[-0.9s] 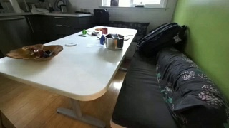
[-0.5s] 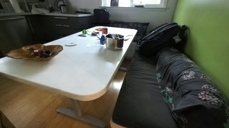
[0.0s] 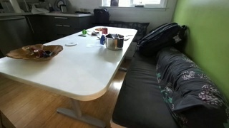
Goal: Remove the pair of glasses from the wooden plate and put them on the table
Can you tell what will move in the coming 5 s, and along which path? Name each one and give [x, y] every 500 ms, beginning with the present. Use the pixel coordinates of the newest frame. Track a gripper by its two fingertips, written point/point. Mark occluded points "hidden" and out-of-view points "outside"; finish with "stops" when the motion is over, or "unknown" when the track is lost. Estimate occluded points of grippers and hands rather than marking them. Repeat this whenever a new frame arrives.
black sunglasses: [46, 54] [46, 54] [46, 54] [46, 54] [46, 54] [46, 54] [46, 54] [46, 54] [45, 54] [47, 50] [51, 41]
gripper: outside outside outside [37, 23]/[21, 22] [38, 26]/[21, 25] [34, 40]/[14, 38] [41, 49]/[22, 50] [48, 50]/[32, 52] [44, 55]/[38, 56] [43, 55]/[41, 55] [48, 36]/[45, 36]

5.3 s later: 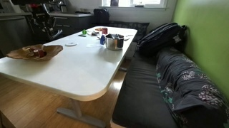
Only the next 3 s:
black sunglasses: [55, 35] [87, 38] [88, 62] [88, 69] [93, 71] [92, 74] [91, 78]
gripper: [53, 35]/[50, 35] [85, 39]/[82, 39] [85, 62]/[83, 62] [86, 69]/[84, 68] [92, 70]/[91, 69] [88, 77]/[88, 75] [90, 68]/[89, 61]

